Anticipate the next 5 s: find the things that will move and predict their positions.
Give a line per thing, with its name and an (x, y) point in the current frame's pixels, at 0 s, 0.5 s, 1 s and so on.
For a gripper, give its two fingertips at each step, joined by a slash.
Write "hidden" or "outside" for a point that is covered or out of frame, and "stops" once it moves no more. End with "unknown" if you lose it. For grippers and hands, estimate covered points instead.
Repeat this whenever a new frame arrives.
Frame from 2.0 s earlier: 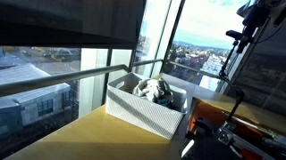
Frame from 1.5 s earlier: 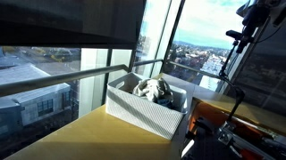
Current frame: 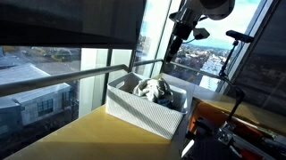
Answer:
cream fringed cloth: (153, 91) (153, 91) (152, 94) (155, 88) (160, 72) (157, 72) (141, 96) (131, 110) (121, 132) (114, 146) (114, 146)
gripper: (167, 60)/(168, 62) (159, 82)/(158, 87) (159, 101)/(158, 106) (164, 89)/(164, 90) (175, 62)/(175, 62) (176, 63)/(179, 64) (155, 84)/(156, 86) (151, 76)/(154, 81) (170, 49)/(175, 50) (169, 62)/(171, 64) (155, 82)/(154, 87)

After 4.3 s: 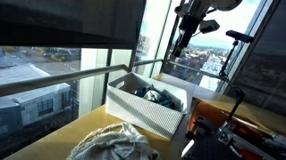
white plastic basket: (147, 106) (147, 106) (147, 106) (148, 112) (150, 116) stops
dark teal garment: (155, 99) (155, 99) (155, 100) (156, 108) (160, 108) (160, 82) (151, 43) (145, 72) (139, 102) (132, 122) (125, 138)
gripper: (173, 56)/(176, 57) (159, 75)/(159, 79) (154, 96)/(153, 102) (156, 109)/(155, 114) (162, 104)/(162, 106) (162, 71)/(162, 72) (155, 28)/(155, 28) (146, 54)/(147, 57) (135, 82)/(135, 84) (136, 108)/(135, 110) (133, 116)/(131, 123)

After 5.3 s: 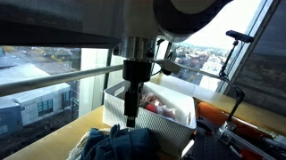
white plastic basket: (150, 116) (150, 116) (151, 113) (153, 110) stops
red plush radish with green leaves: (147, 108) (147, 108) (148, 106) (150, 102) (151, 101) (151, 101) (151, 101) (151, 101) (152, 102) (151, 98) (150, 87)
pale pink cloth: (157, 108) (157, 108) (158, 105) (159, 102) stops
gripper: (135, 114)/(131, 126) (135, 119)/(133, 123) (136, 112)/(136, 112) (139, 106)/(139, 106) (147, 82)/(147, 85) (164, 63)/(163, 67) (161, 84)/(160, 89) (160, 106)/(159, 112) (159, 111)/(159, 116) (160, 103)/(160, 104) (163, 89)/(163, 90)

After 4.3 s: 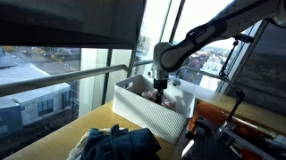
red plush radish with green leaves: (152, 103) (151, 92) (150, 81) (149, 74) (149, 85) (148, 105) (138, 122) (144, 129) stops
gripper: (160, 108)/(159, 111) (162, 96)/(161, 96) (164, 81)/(163, 82) (165, 53)/(166, 53) (172, 69)/(173, 69) (166, 80)/(167, 81) (157, 82)/(158, 83) (156, 77)/(156, 82) (163, 69)/(162, 73) (162, 86)/(160, 93) (160, 104)/(158, 112)

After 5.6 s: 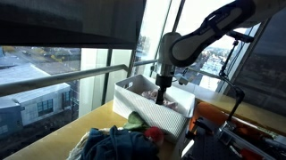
lavender checkered cloth: (161, 108) (161, 108) (161, 108) (161, 108) (162, 108) (164, 106) (165, 93) (156, 66) (142, 53) (132, 69) (132, 86)
gripper: (160, 104)/(158, 112) (162, 104)/(160, 109) (164, 102)/(162, 106) (166, 111)/(165, 115) (165, 123)/(164, 127) (169, 118)/(169, 119) (170, 87)/(170, 87) (167, 38)/(167, 38) outside outside (148, 41)/(148, 41)

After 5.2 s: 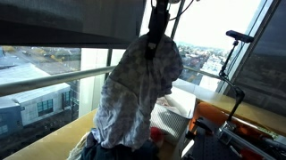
lavender checkered cloth: (136, 92) (125, 137) (123, 142) stops
pale pink cloth: (160, 102) (160, 102) (160, 102) (160, 102) (160, 102) (160, 102) (160, 102) (160, 103) (163, 102) (163, 95) (161, 77)
magenta cloth: hidden hidden hidden hidden hidden hidden hidden hidden hidden (159, 103) (162, 96)
gripper: (149, 57)/(149, 58) (150, 63)/(150, 67) (157, 46)/(155, 49) (161, 56)/(159, 60) (163, 81)/(164, 89) (162, 90)/(164, 99) (157, 101)/(159, 111) (156, 105)/(157, 113) (160, 105)/(161, 106) (166, 98)/(166, 98) (166, 73)/(166, 73)

